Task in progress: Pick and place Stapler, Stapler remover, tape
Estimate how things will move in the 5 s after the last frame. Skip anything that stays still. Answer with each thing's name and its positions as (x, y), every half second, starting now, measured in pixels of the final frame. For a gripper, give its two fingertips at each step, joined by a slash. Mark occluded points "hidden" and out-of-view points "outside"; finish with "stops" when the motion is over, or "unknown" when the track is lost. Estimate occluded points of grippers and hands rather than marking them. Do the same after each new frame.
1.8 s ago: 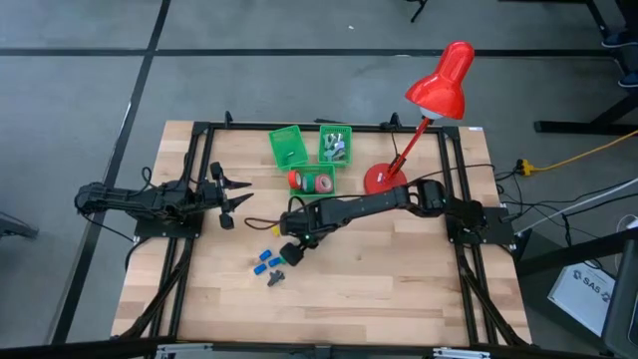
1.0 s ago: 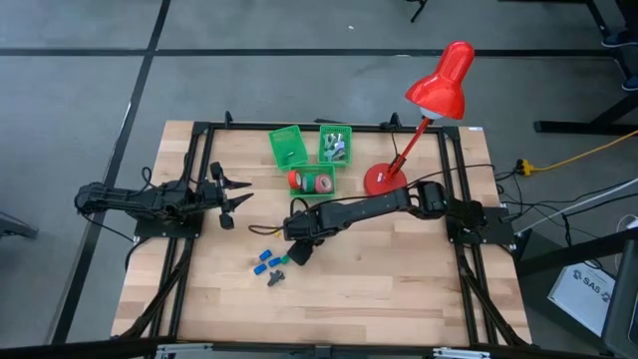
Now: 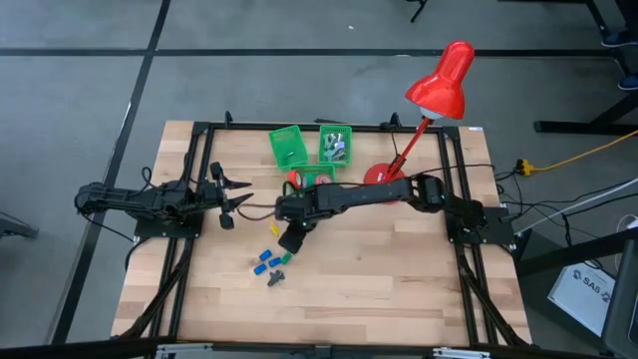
robot's right gripper: (293, 234)/(296, 229) (277, 192)/(281, 188) (283, 153)/(287, 150) (283, 148)/(289, 143) (276, 159)/(287, 151) (269, 200)/(274, 186) (277, 220)/(280, 205) (288, 221)/(284, 207) (290, 227)/(285, 213) (292, 227)/(288, 214) (298, 227)/(293, 213)

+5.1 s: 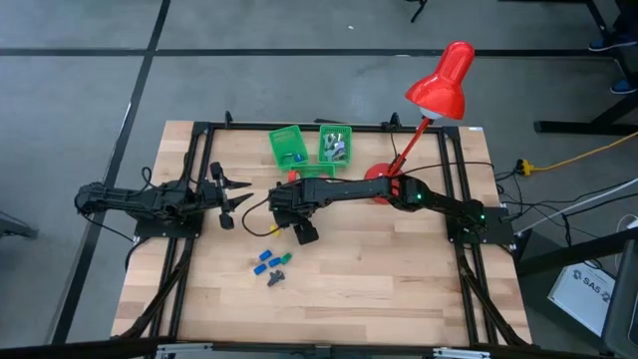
robot's right gripper: (297, 226)/(294, 214) (296, 227)/(296, 223) (297, 220)/(296, 215) (295, 201)/(295, 196) (286, 170)/(286, 165) (281, 148)/(283, 143) (280, 152)/(283, 148) (279, 155)/(284, 145) (271, 175)/(277, 163) (266, 231)/(264, 216) (271, 265)/(262, 249)

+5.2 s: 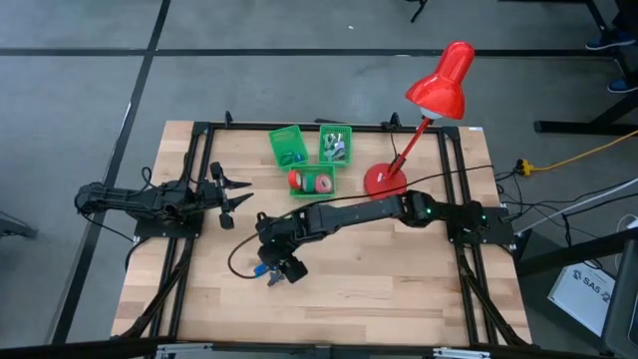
dark grey staple remover: (276, 278) (276, 278) (276, 278) (277, 276) (277, 273) (277, 262) (277, 245) (278, 228) hidden hidden hidden
robot's right gripper: (272, 269)/(263, 254) (271, 285)/(262, 270) (273, 289)/(264, 276) (278, 283)/(269, 270) (280, 277)/(273, 267) (277, 274)/(274, 267) (275, 264)/(273, 257) (281, 239)/(278, 232) (282, 197)/(281, 190) (301, 165)/(302, 159) (335, 136)/(340, 131)

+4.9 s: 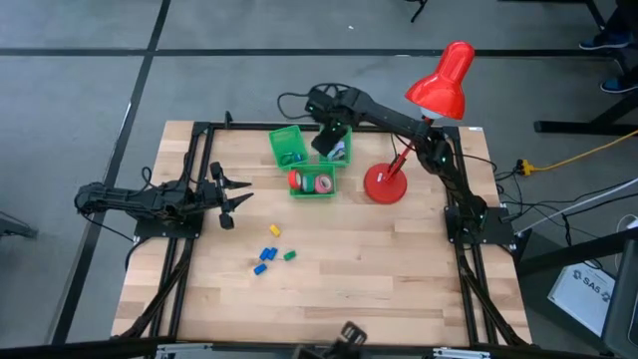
robot's right gripper: (329, 139)/(334, 133) (335, 136)/(341, 131) (340, 139)/(348, 134) (332, 147)/(347, 137) (315, 173)/(328, 160) (287, 217)/(298, 200) (280, 242)/(289, 222) (278, 239)/(285, 218) (272, 231)/(280, 212) (262, 235)/(271, 216) (264, 250)/(266, 230)

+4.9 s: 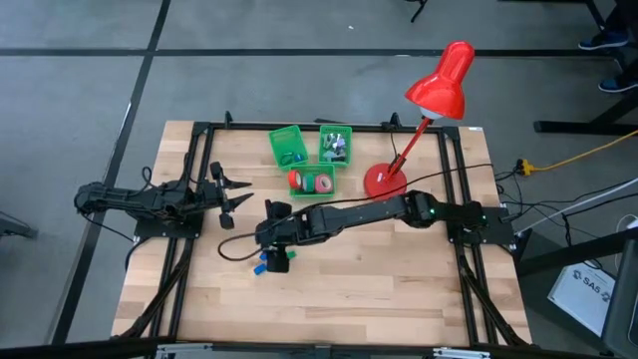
robot's right gripper: (263, 250)/(265, 229) (265, 243)/(272, 225) (269, 237)/(277, 221) (273, 233)/(276, 227) (275, 232)/(277, 228) (279, 224)/(281, 219) (279, 201)/(281, 196) (285, 168)/(288, 164) (289, 147)/(292, 144) (289, 154)/(294, 149) (282, 166)/(291, 158)

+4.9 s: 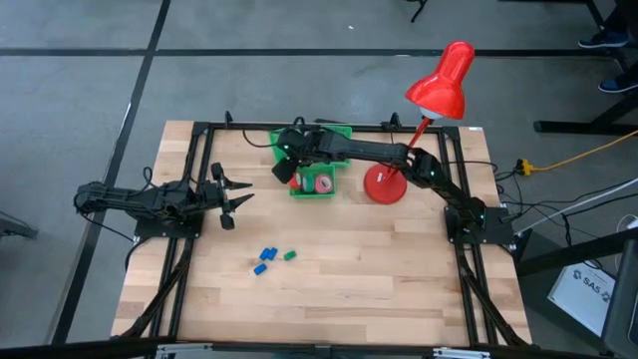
robot's right gripper: (283, 164)/(292, 155) (272, 186)/(279, 175) (280, 249)/(279, 235) (293, 270)/(288, 256) (287, 264)/(282, 251) (292, 262)/(287, 250) (286, 258)/(285, 254) (281, 250)/(280, 245) (280, 239)/(279, 234) (280, 193)/(280, 187) (282, 153)/(283, 148)

